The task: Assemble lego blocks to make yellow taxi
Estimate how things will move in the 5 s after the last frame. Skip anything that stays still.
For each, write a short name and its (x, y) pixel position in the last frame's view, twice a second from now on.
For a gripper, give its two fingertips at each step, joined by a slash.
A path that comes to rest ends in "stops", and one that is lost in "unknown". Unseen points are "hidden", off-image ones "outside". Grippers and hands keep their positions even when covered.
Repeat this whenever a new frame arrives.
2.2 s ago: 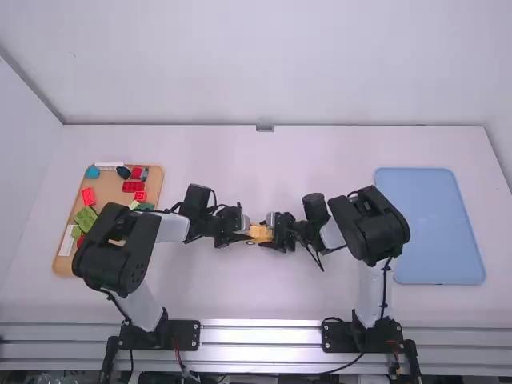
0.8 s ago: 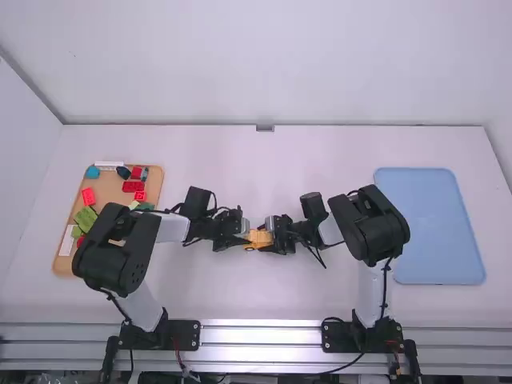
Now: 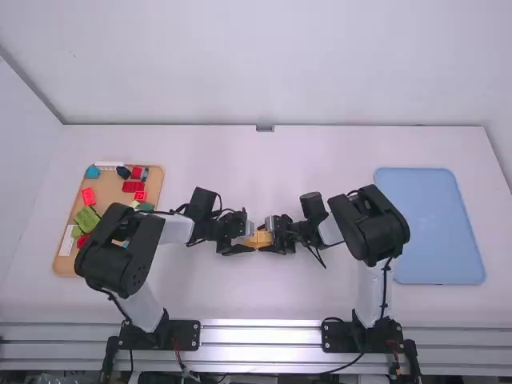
yellow lego car base: (259, 239) (259, 239) (260, 239) (262, 238) (262, 236) (261, 233) (260, 228) (264, 222) stops
robot's left gripper: (254, 230)/(254, 249) (249, 222)/(250, 237) (245, 238)/(245, 238) (252, 236)/(252, 236) (258, 233)/(258, 233) (255, 232)/(255, 239) (222, 193)/(232, 225) (185, 182)/(210, 203) (144, 195)/(178, 188) (93, 243)/(120, 212) (79, 251)/(103, 217)
robot's right gripper: (259, 247)/(258, 230) (259, 247)/(258, 230) (259, 247)/(258, 230) (261, 245)/(261, 227) (259, 247)/(259, 228) (259, 244)/(258, 226) (260, 236)/(261, 218) (267, 231)/(267, 207) (280, 227)/(282, 198) (268, 200)/(276, 168) (245, 201)/(249, 165)

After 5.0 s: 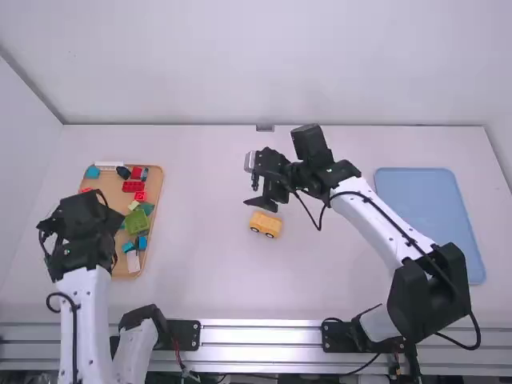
orange lego brick: hidden hidden hidden (99, 259) (99, 259) (99, 259) hidden hidden hidden hidden (182, 178)
robot's left gripper: (79, 251)/(103, 217) (85, 241)/(107, 208) (70, 261)/(82, 224) (81, 269)/(96, 234) (90, 271)/(106, 241) (97, 272)/(109, 245) (102, 268)/(109, 247) (107, 266)/(110, 251) (105, 265)/(106, 254) (107, 265)/(109, 257) (127, 195)/(134, 189)
robot's right gripper: (245, 201)/(249, 165) (228, 202)/(231, 166) (232, 198)/(236, 163) (235, 195)/(240, 160) (234, 197)/(239, 162) (235, 200)/(239, 164) (235, 200)/(239, 164) (236, 199)/(240, 164) (236, 200)/(241, 164) (238, 198)/(243, 163) (248, 192)/(255, 159)

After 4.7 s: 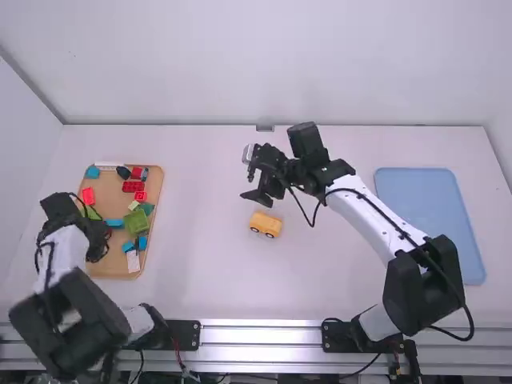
orange lego brick: hidden (182, 178) (228, 191) (246, 194) (245, 191) (245, 190) (245, 190) (267, 179) (291, 193) (306, 228) (301, 225)
robot's left gripper: (98, 250)/(100, 241) (179, 183)/(186, 185) (243, 194)/(246, 203) (249, 196)/(251, 205) (248, 192)/(250, 200) (247, 192)/(250, 200) (248, 192)/(250, 200) (241, 185)/(254, 208) (212, 188)/(237, 194) stops
robot's right gripper: (241, 194)/(249, 161) (252, 196)/(255, 164) (256, 207)/(248, 177) (253, 203)/(246, 182) (249, 198)/(244, 179) (246, 197)/(242, 182) (245, 194)/(243, 186) (247, 177)/(248, 169) (307, 200)/(311, 194) (300, 228)/(299, 221) (297, 225)/(297, 218)

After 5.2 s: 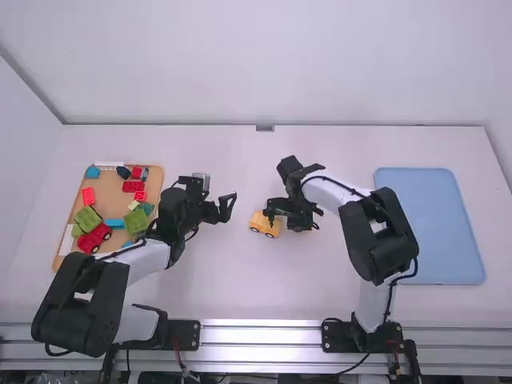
yellow lego car base: (266, 225) (266, 225) (266, 225) (266, 225) (266, 225) (266, 226) (261, 228) (257, 230) stops
robot's left gripper: (209, 190)/(235, 196) (203, 197)/(230, 197) (233, 208)/(248, 233) (258, 204)/(256, 235) (270, 209)/(266, 239) (269, 214)/(265, 240) (269, 215)/(268, 235) (257, 225)/(260, 243) (256, 223)/(257, 240) (255, 220)/(257, 242) (255, 217)/(258, 246)
robot's right gripper: (297, 229)/(296, 215) (296, 229)/(295, 200) (294, 200)/(298, 171) (287, 214)/(292, 185) (284, 218)/(290, 190) (283, 220)/(288, 192) (284, 220)/(289, 192) (284, 220)/(290, 192) (291, 233)/(296, 205) (295, 237)/(298, 208) (300, 238)/(300, 210)

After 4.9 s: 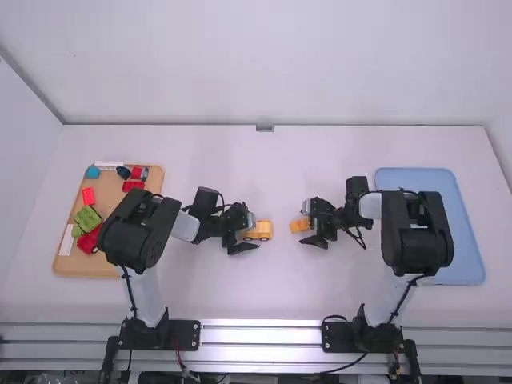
orange lego brick: (300, 226) (299, 227) (299, 228) (294, 224) (283, 212) (277, 209) (276, 211) (274, 213) (270, 221) (267, 226) (266, 227)
robot's left gripper: (255, 217)/(258, 246) (255, 216)/(258, 245) (255, 217)/(258, 246) (257, 220)/(259, 244) (257, 224)/(258, 241) (257, 223)/(258, 244) (260, 223)/(260, 244) stops
robot's right gripper: (299, 241)/(300, 213) (302, 234)/(301, 218) (298, 232)/(297, 222) (297, 227)/(296, 219) (283, 202)/(283, 192) (272, 219)/(272, 210) (274, 216)/(275, 208) (273, 218)/(274, 210) (262, 231)/(261, 222) stops

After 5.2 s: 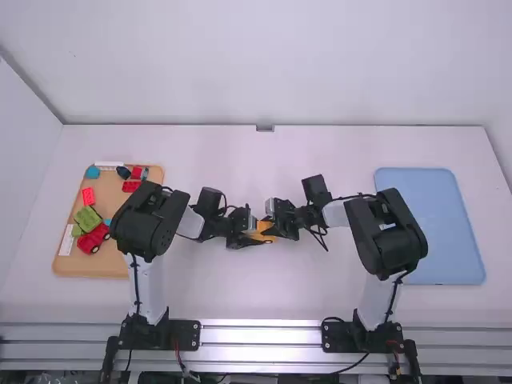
yellow lego car base: (260, 233) (260, 232) (260, 232) (260, 232) (261, 231) (260, 231) (259, 230) (260, 230) (262, 230) (316, 194) (388, 184)
orange lego brick: (266, 226) (266, 227) (266, 227) (266, 227) (266, 226) (263, 226) (260, 226) (261, 226) (263, 226) (315, 190) (386, 180)
robot's left gripper: (262, 226)/(262, 242) (262, 225)/(262, 242) (262, 225)/(262, 241) (262, 223)/(262, 240) (262, 224)/(262, 240) (262, 221)/(262, 242) (252, 217)/(254, 244) (215, 193)/(232, 218) (180, 197)/(211, 208) (193, 208)/(221, 221) (204, 195)/(229, 210)
robot's right gripper: (261, 231)/(261, 223) (258, 232)/(258, 223) (259, 233)/(259, 224) (259, 230)/(258, 221) (264, 229)/(263, 210) (276, 234)/(279, 207) (264, 243)/(264, 213) (257, 248)/(256, 218) (257, 238)/(257, 222) (306, 209)/(312, 194) (384, 174)/(402, 170)

